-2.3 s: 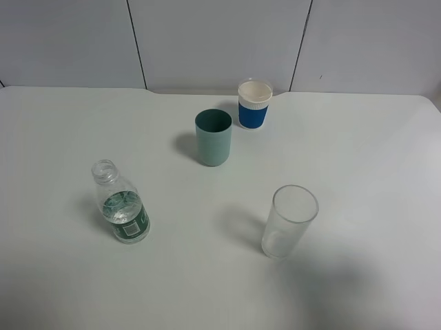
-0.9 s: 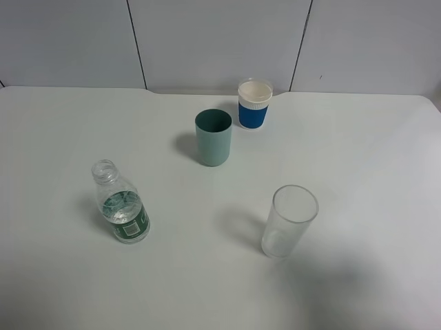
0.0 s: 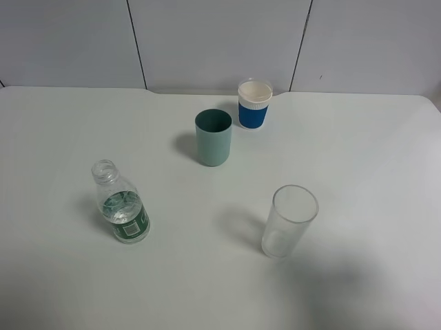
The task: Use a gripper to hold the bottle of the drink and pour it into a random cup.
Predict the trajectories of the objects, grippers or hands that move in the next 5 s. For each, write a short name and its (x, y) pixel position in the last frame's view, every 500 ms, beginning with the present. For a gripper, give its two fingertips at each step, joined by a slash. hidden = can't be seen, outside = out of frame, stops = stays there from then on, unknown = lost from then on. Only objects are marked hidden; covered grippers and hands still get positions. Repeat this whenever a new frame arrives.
black two-finger gripper: outside outside outside outside outside outside outside (46, 161)/(67, 241) (63, 166)/(81, 238) (81, 187)/(91, 257) (90, 194)/(108, 257)

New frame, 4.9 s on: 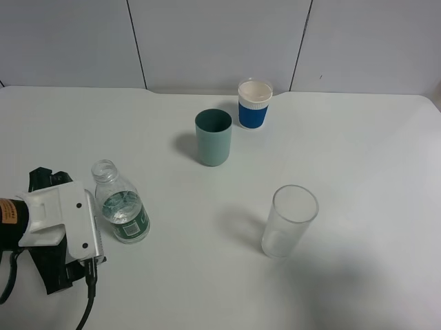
black two-finger gripper: (91, 194)/(106, 259) (89, 193)/(116, 241) (88, 190)/(116, 227) (85, 194)/(119, 234) (91, 203)/(133, 241) (108, 198)/(150, 235) (115, 190)/(156, 226) (116, 188)/(157, 225) (118, 185)/(159, 220) (120, 185)/(158, 216) (121, 186)/(154, 212)

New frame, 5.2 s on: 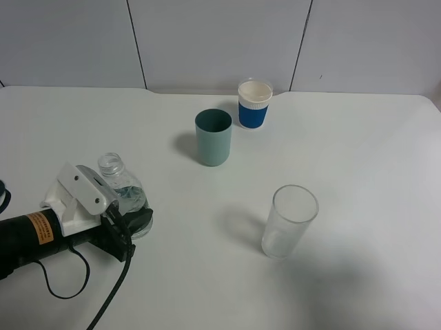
clear plastic bottle with green label: (126, 197) (125, 193) (124, 189) (120, 185) (113, 183) (104, 183) (95, 175) (97, 146) (98, 123) (95, 107) (110, 96)
black two-finger gripper: (122, 186)/(153, 210) (121, 183)/(153, 206) (119, 179)/(152, 201) (115, 176)/(150, 199) (109, 175)/(143, 198) (100, 174)/(135, 198) (93, 166)/(127, 190) (96, 140)/(128, 166) (99, 121)/(127, 149) (97, 104)/(122, 131) (112, 91)/(135, 118)

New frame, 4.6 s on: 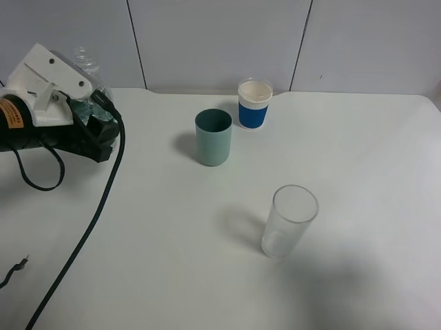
clear plastic bottle with green label: (94, 103) (116, 93) (127, 95) (119, 93) (124, 91) (134, 91) (136, 91) (136, 92) (136, 98) stops
black two-finger gripper: (96, 100)/(121, 126) (118, 88)/(141, 115) (129, 88)/(150, 115) (124, 84)/(141, 112) (129, 82)/(143, 110) (138, 80)/(150, 108) (140, 79)/(151, 107) (140, 80)/(151, 110) (142, 85)/(150, 116) (143, 83)/(151, 114) (146, 84)/(153, 116)

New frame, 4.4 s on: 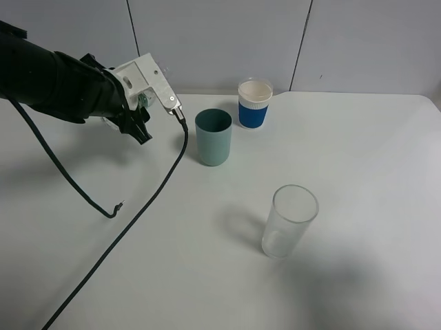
clear plastic bottle with green label: (135, 96) (138, 97) (141, 99) (144, 99) (153, 101) (157, 102) (157, 101) (157, 100) (161, 99) (167, 99) (170, 98)
black two-finger gripper: (142, 82)/(151, 113) (145, 84)/(152, 115) (148, 85)/(154, 117) (152, 84)/(157, 117) (161, 86)/(164, 120) (165, 86)/(166, 120) (166, 85)/(166, 119) (165, 84)/(164, 118) (169, 83)/(167, 117) (174, 82)/(172, 116) (178, 82)/(174, 115)

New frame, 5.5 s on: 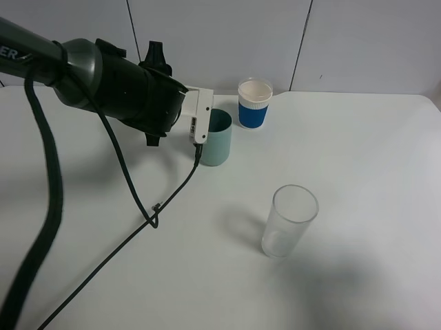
clear plastic bottle with green label: (169, 98) (169, 90) stops
black two-finger gripper: (178, 81)/(172, 114) (177, 73)/(171, 106) (178, 73)/(170, 106) (178, 73)/(169, 105) stops

